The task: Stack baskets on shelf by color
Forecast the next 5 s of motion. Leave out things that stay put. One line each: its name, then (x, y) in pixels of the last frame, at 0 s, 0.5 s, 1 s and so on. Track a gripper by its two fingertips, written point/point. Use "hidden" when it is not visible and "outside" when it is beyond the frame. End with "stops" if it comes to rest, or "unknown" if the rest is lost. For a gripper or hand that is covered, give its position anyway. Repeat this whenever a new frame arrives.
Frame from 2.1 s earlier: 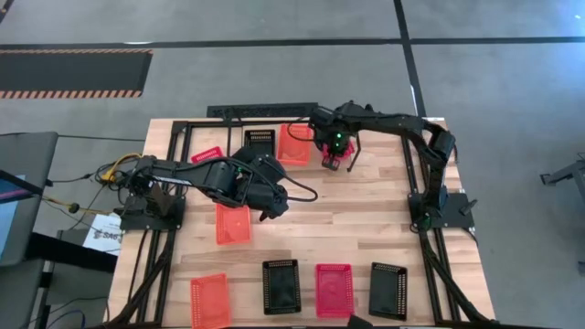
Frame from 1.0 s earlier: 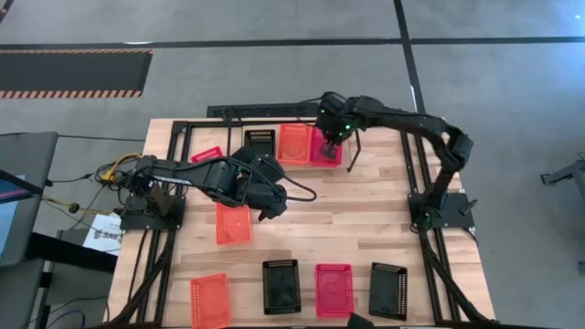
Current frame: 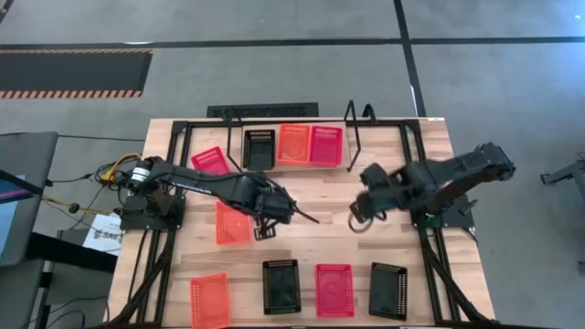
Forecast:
black plastic basket: (282, 286) (282, 286) (282, 286) (282, 286) (284, 291) (285, 291) (285, 292) (281, 289) (272, 249) (273, 181) (256, 136)
robot's left gripper: (269, 207)/(269, 207) (277, 227)/(277, 227) (281, 242)/(280, 249) (277, 261)/(277, 270) (281, 257)/(281, 266) (279, 262)/(280, 271) (283, 263)/(284, 271) (282, 265)/(282, 265) (286, 226)/(286, 226) (270, 144)/(270, 144) (259, 113)/(259, 113)
robot's right gripper: (369, 197)/(369, 197) (376, 216)/(376, 216) (372, 222)/(372, 222) (373, 224)/(373, 224) (373, 224)/(373, 224) (373, 224)/(373, 224) (373, 224)/(373, 224) (373, 224)/(373, 224) (372, 223)/(372, 223) (370, 222)/(370, 221) (362, 211)/(362, 211)

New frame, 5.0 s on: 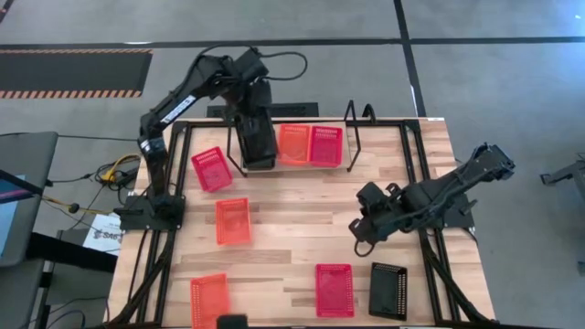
black plastic basket: (256, 136) (259, 142) (259, 143) (253, 148) (256, 148) (259, 149) stops
robot's left gripper: (259, 113)/(259, 113) (265, 120)/(265, 120) (264, 120)/(264, 120) (257, 129)/(257, 129) (264, 132)/(264, 132) (268, 131)/(268, 131) (265, 122)/(265, 128) (262, 117)/(262, 125) (274, 154)/(275, 154) (251, 164)/(251, 164) (203, 173)/(207, 174)
robot's right gripper: (362, 211)/(362, 211) (356, 207)/(356, 207) (356, 207)/(356, 207) (357, 210)/(357, 210) (354, 211)/(354, 211) (353, 211)/(353, 211) (353, 211)/(353, 211) (354, 211)/(354, 211) (354, 211)/(354, 211) (355, 217)/(355, 217) (353, 219)/(353, 219)

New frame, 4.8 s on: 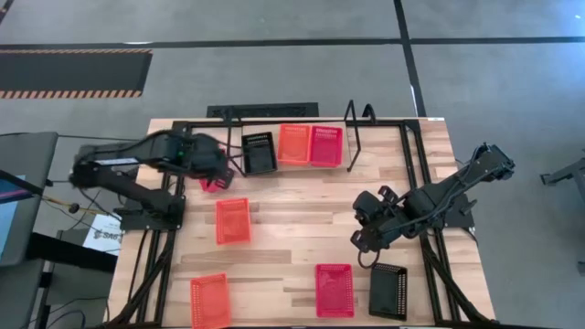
pink plastic basket: (211, 169) (211, 169) (211, 169) (211, 169) (211, 169) (211, 169) (213, 172) (209, 157) (221, 155) (267, 157) (282, 140)
robot's left gripper: (214, 166)/(216, 167) (194, 181)/(202, 181) (200, 185)/(210, 182) (198, 177)/(208, 174) (197, 177)/(207, 174) (198, 184)/(207, 182) (203, 190)/(208, 189) (200, 171)/(200, 171) (206, 164)/(206, 164) (263, 160)/(263, 160) (272, 144)/(272, 144)
robot's right gripper: (356, 219)/(356, 219) (350, 219)/(350, 219) (349, 218)/(349, 218) (351, 222)/(351, 222) (349, 223)/(349, 223) (348, 226)/(348, 226) (348, 229)/(348, 228) (347, 228)/(347, 228) (342, 216)/(342, 216) (311, 181)/(311, 181) (306, 158)/(312, 152)

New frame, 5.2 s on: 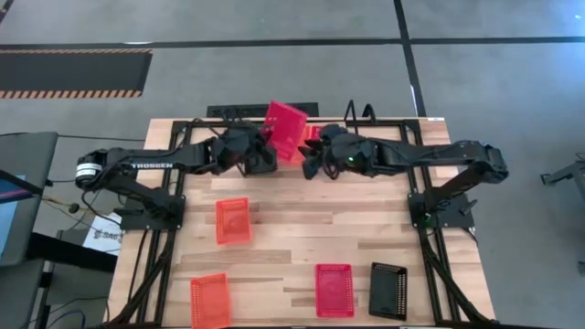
pink plastic basket: (284, 131) (285, 122) (290, 122) (297, 127) (305, 133) (313, 139) (327, 138) stops
robot's left gripper: (272, 130)/(272, 130) (282, 132)/(282, 132) (284, 132)/(284, 132) (279, 129)/(279, 129) (288, 133)/(292, 140) (262, 128)/(269, 142) (229, 130)/(240, 142) stops
robot's right gripper: (298, 147)/(305, 141) (290, 127)/(298, 122) (300, 121)/(306, 117) (306, 121)/(309, 120) (308, 122)/(308, 122) (321, 133)/(322, 133) (338, 136)/(338, 136) (335, 147)/(335, 147) (341, 140)/(341, 140) (341, 144)/(341, 144) (336, 144)/(337, 144)

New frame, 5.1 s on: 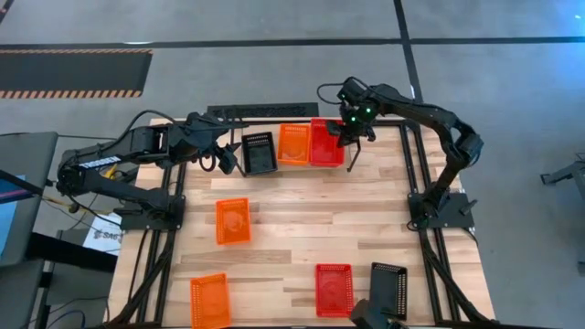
pink plastic basket: (327, 141) (327, 142) (330, 140) (332, 139) (331, 141) (330, 144) (328, 145) (328, 146) (325, 141) (323, 141) (328, 153)

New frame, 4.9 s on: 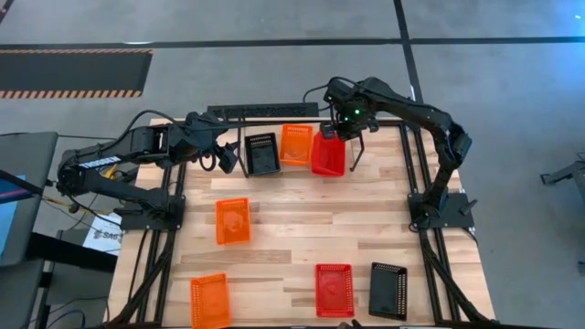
robot's right gripper: (339, 141)/(343, 140) (336, 153)/(338, 153) (316, 150)/(316, 150) (315, 155)/(315, 155) (336, 172)/(337, 171) (335, 178)/(338, 172) (329, 177)/(332, 169) (328, 175)/(331, 167) (323, 177)/(326, 169) (328, 182)/(330, 174) (326, 174)/(326, 174)

